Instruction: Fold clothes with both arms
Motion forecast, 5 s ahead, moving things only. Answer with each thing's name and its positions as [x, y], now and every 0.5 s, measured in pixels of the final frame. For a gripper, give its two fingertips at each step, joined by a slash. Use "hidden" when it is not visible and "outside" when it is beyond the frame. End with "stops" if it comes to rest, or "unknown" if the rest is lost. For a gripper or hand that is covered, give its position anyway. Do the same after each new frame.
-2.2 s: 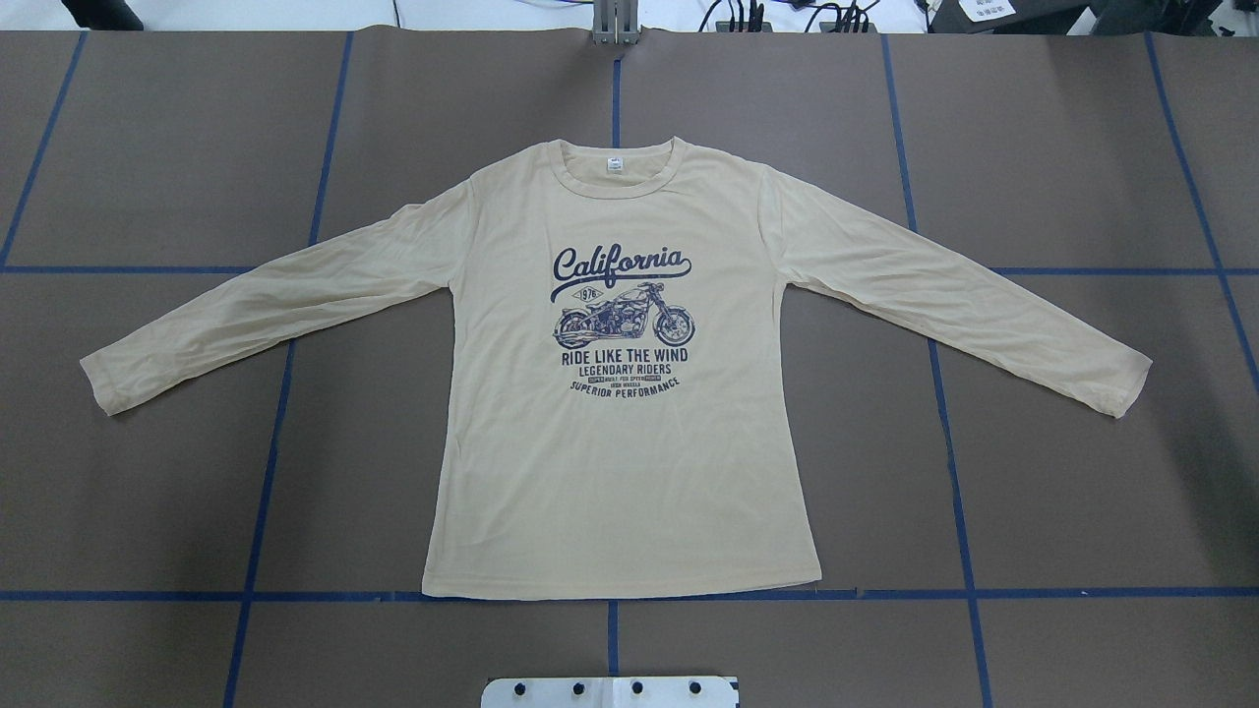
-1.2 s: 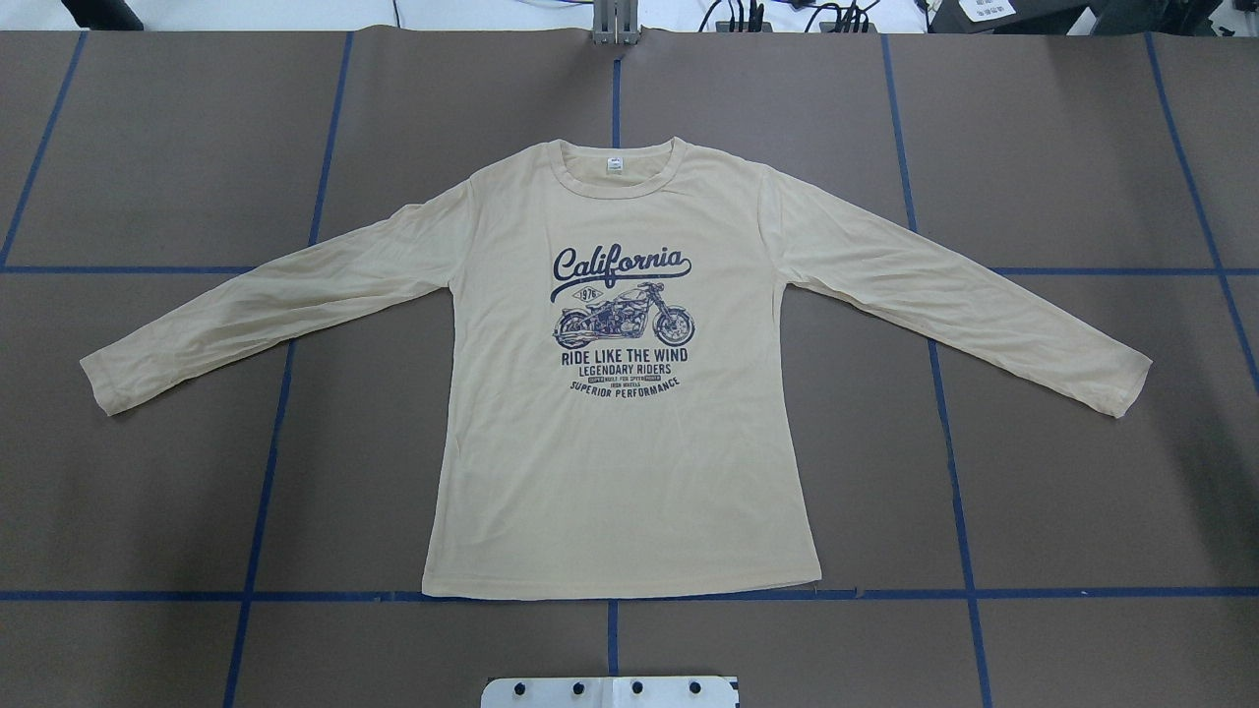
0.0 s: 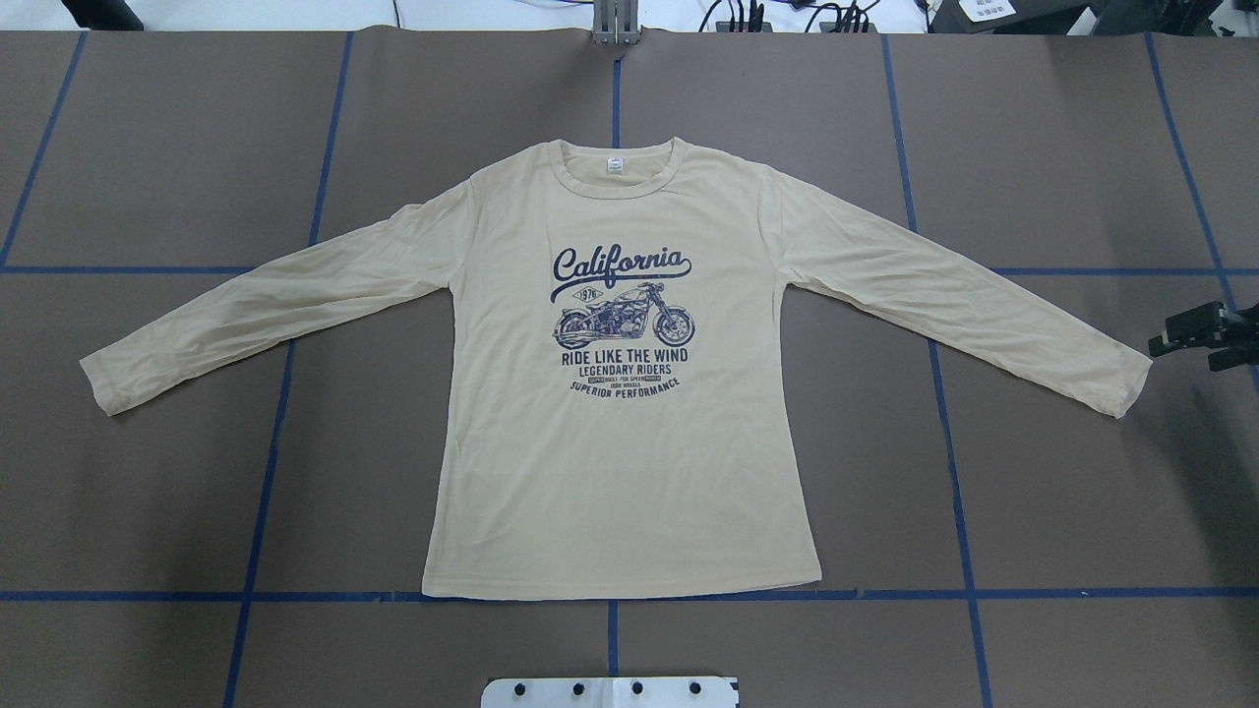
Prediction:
cream long-sleeve shirt: [618, 366] [618, 366] [618, 366] [618, 366] [618, 366] [618, 366] [618, 366] [607, 365] [592, 365] [579, 367] [570, 368]
robot's right gripper: [1153, 350]/[1209, 364] [1124, 349]/[1181, 362] [1123, 350]/[1175, 362] [1123, 351]/[1174, 363] [1122, 354]/[1171, 366] [1132, 360]/[1150, 365] [1132, 354]/[1133, 355] [1033, 259]/[1033, 260] [788, 179]/[789, 180] [562, 142]/[564, 143] [460, 172]/[462, 173]

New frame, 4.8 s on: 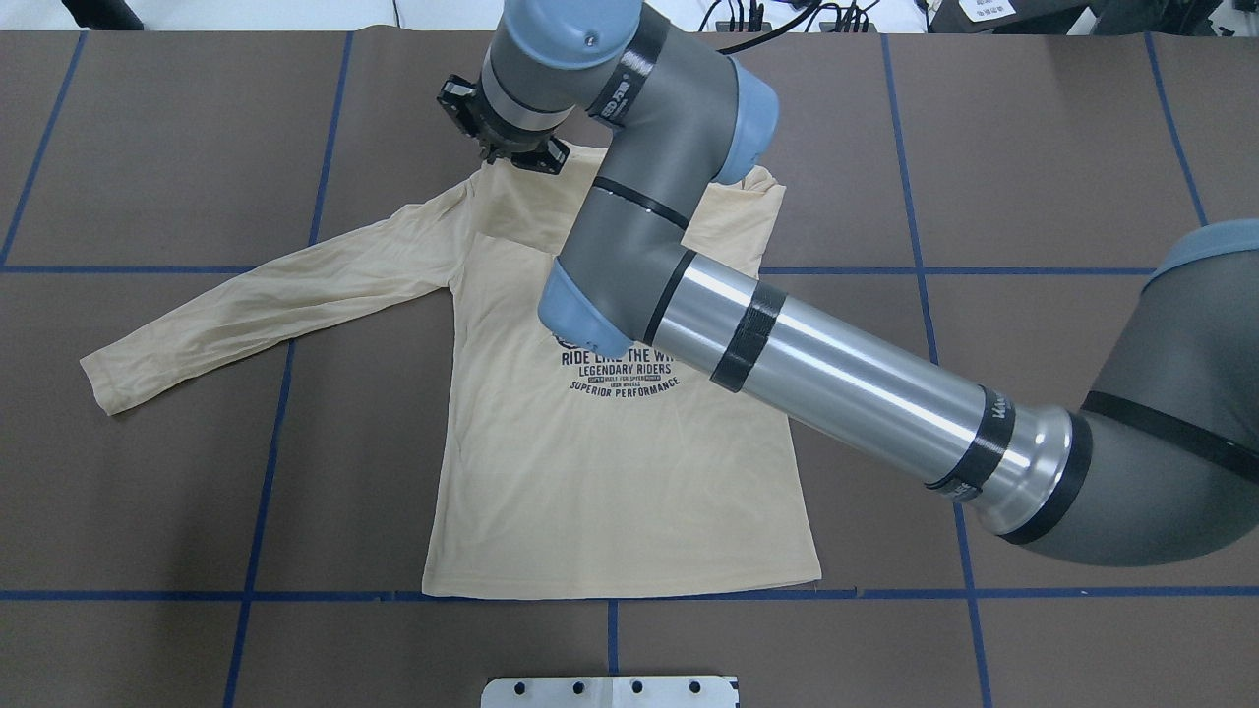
cream long-sleeve shirt: [570, 368] [570, 368] [570, 368] [570, 368] [570, 368] [570, 368] [570, 368] [570, 368] [570, 368] [580, 369] [599, 372]
robot's left gripper: outside outside outside outside [32, 330]/[71, 339] [66, 346]/[98, 353] [71, 355]/[98, 361] [80, 364]/[103, 369] [93, 369]/[96, 369] [182, 326]/[182, 326] [431, 228]/[431, 227]
robot's right gripper: [490, 156]/[491, 157] [442, 176]/[444, 177] [404, 153]/[448, 178] [401, 129]/[475, 175] [543, 162]/[610, 203] [563, 175]/[629, 215] [564, 177]/[630, 217] [562, 176]/[628, 216] [562, 174]/[629, 214] [681, 158]/[745, 199] [909, 155]/[967, 189]

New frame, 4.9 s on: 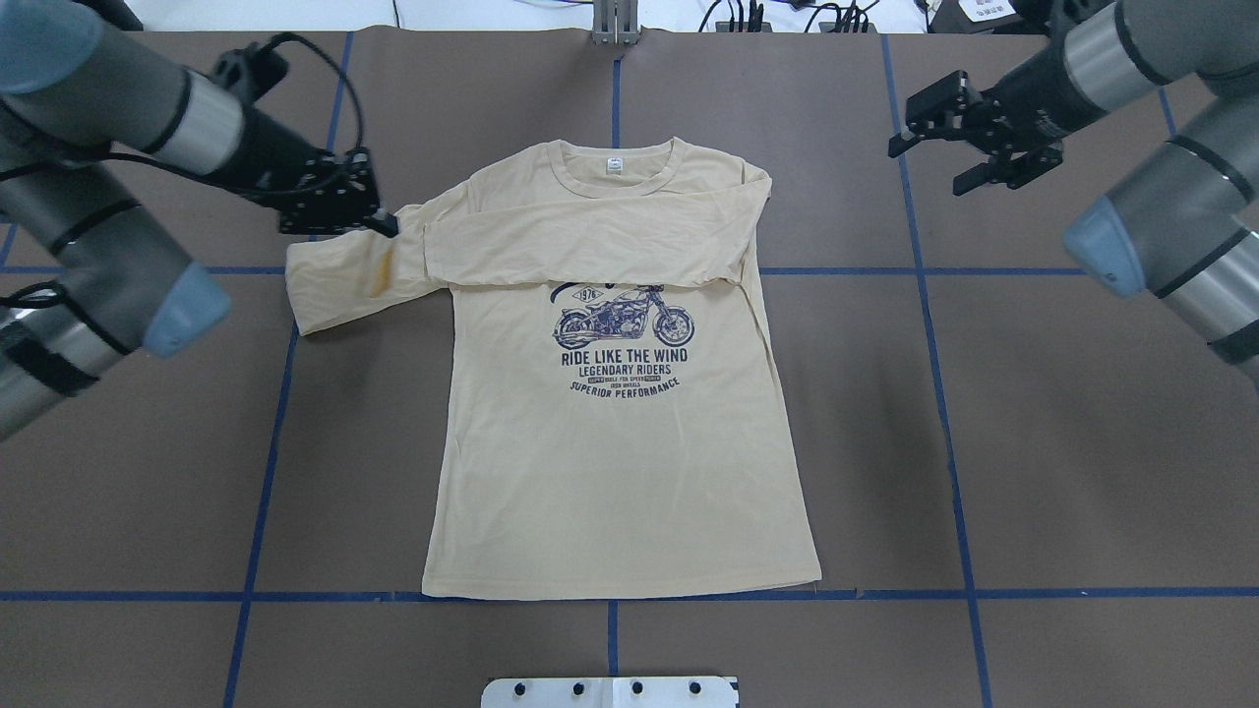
robot's left gripper: [394, 233]/[394, 233] [639, 180]/[640, 180] [726, 160]/[726, 160] [765, 175]/[766, 175] [781, 196]/[782, 195] [791, 216]/[792, 215] [780, 228]/[810, 208] [729, 263]/[794, 220] [613, 270]/[674, 226] [566, 258]/[626, 213] [563, 249]/[624, 207]
robot's right gripper: [887, 153]/[946, 188] [955, 159]/[1012, 192] [957, 159]/[1014, 191] [960, 162]/[1018, 194] [961, 164]/[1019, 196] [961, 164]/[1019, 196] [960, 163]/[1018, 195] [890, 194]/[949, 233] [837, 357]/[893, 406] [831, 465]/[882, 523] [808, 516]/[861, 572]

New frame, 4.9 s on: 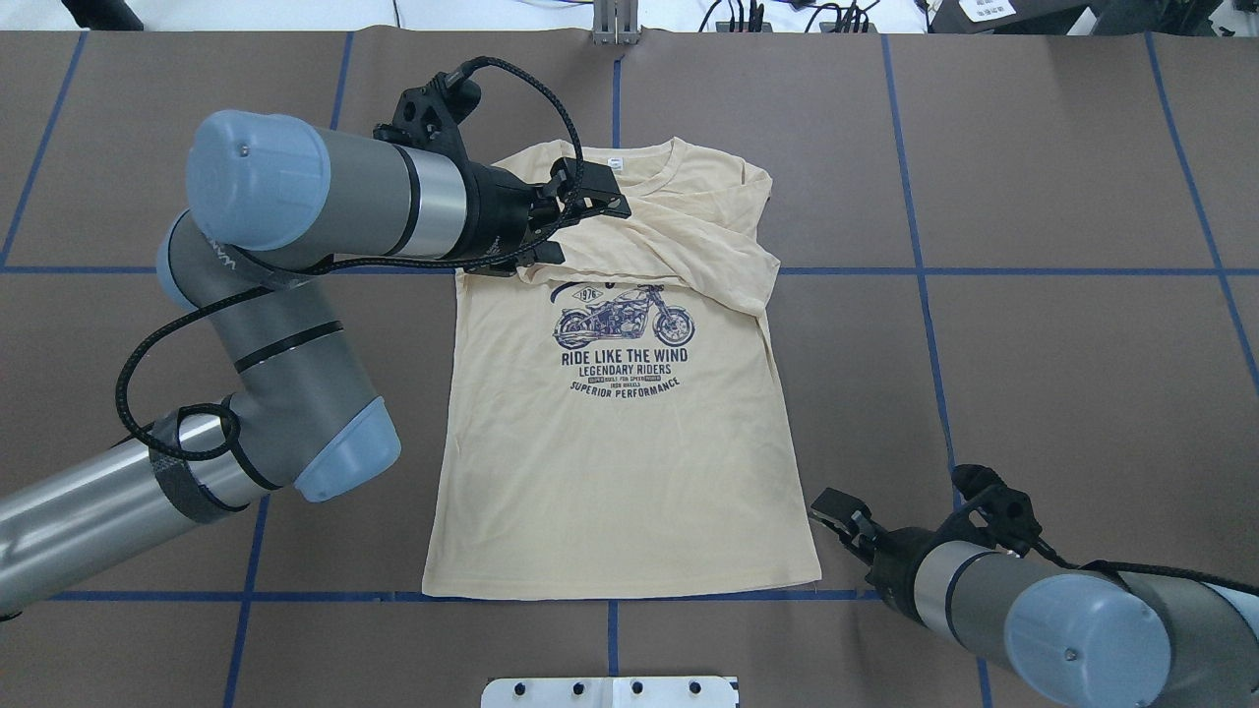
robot's left gripper: [564, 250]/[624, 208] [563, 246]/[623, 205] [562, 246]/[623, 204] [562, 244]/[623, 201] [560, 243]/[620, 201] [557, 241]/[616, 199] [525, 267]/[584, 227] [440, 449]/[504, 420] [409, 559]/[470, 531] [414, 623]/[466, 597] [418, 625]/[462, 603]
robot's right gripper: [814, 513]/[866, 569] [764, 533]/[815, 582] [783, 546]/[830, 590] [797, 555]/[843, 595] [798, 560]/[836, 594] [814, 574]/[815, 575] [821, 572]/[821, 573] [832, 601]/[832, 602] [837, 624]/[837, 624] stops

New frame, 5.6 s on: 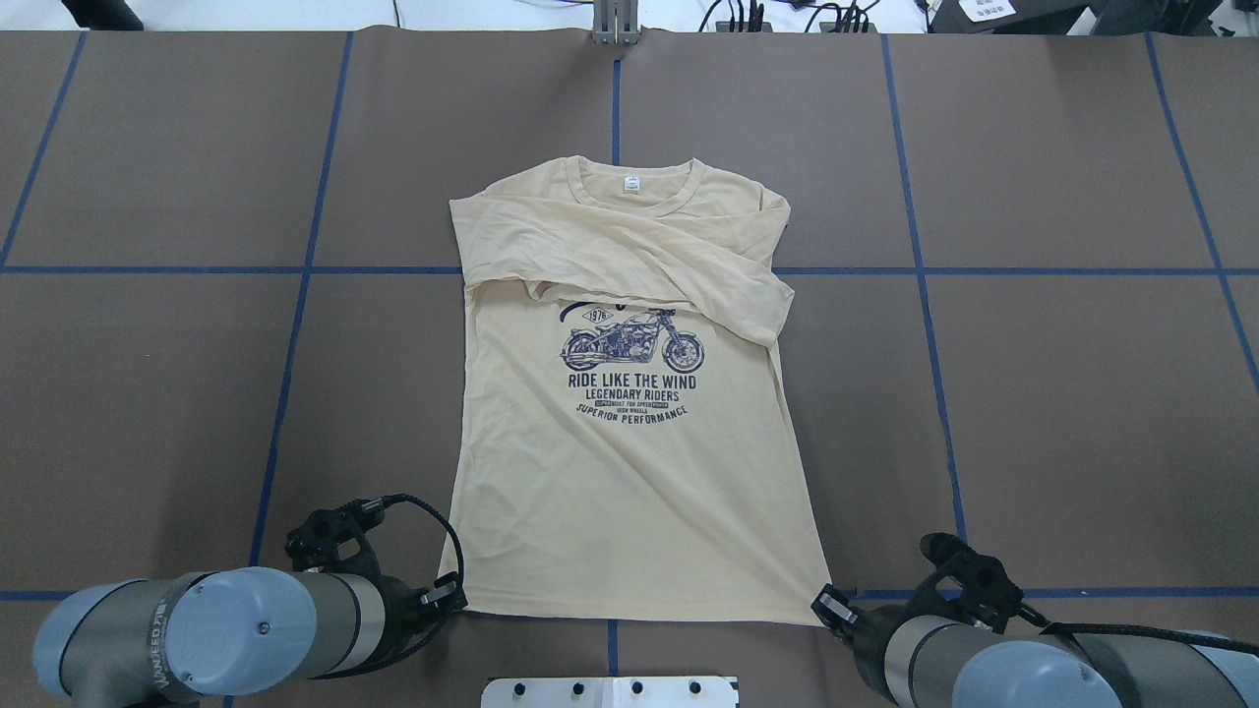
cream long-sleeve shirt: [627, 395] [627, 395] [628, 396] [630, 411] [632, 435] [634, 400] [635, 333] [634, 319] [635, 310] stops
robot's left gripper: [421, 621]/[459, 602] [436, 610]/[448, 604] [446, 594]/[446, 594] [428, 607]/[428, 607] [420, 643]/[420, 643] [433, 505]/[434, 505] [443, 327]/[444, 326] [432, 258]/[433, 258] [452, 229]/[452, 229] [460, 215]/[460, 215] [461, 216]/[462, 216]
robot's right gripper: [838, 625]/[838, 625] [838, 624]/[838, 625] [839, 624]/[839, 624] [834, 651]/[834, 652] [842, 663]/[842, 663] [837, 522]/[837, 523] [833, 346]/[834, 346] [835, 250]/[835, 250] [816, 225]/[817, 226] stops

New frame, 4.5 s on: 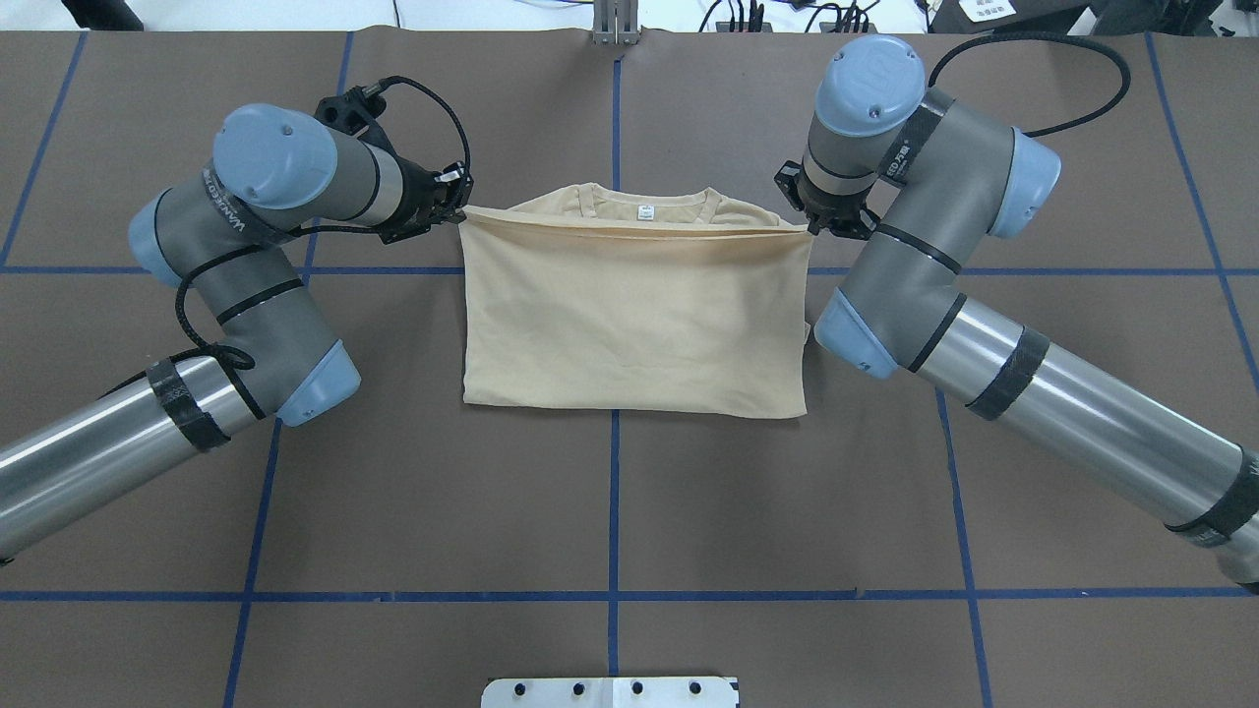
robot's left gripper: [460, 215]/[460, 215] [462, 216]/[462, 216] [464, 215]/[467, 214] [462, 215]/[472, 208] [470, 191]/[482, 182] [459, 185]/[471, 176] [452, 182]/[465, 172] [443, 172]/[455, 162] stops
robot's right gripper: [816, 228]/[816, 228] [807, 227]/[807, 228] [804, 228]/[806, 229] [768, 205]/[801, 226] [772, 201]/[819, 242] [790, 290]/[829, 343] [781, 364]/[815, 417] [779, 376]/[813, 427] [778, 379]/[809, 425] [782, 377]/[812, 421] [786, 378]/[808, 411]

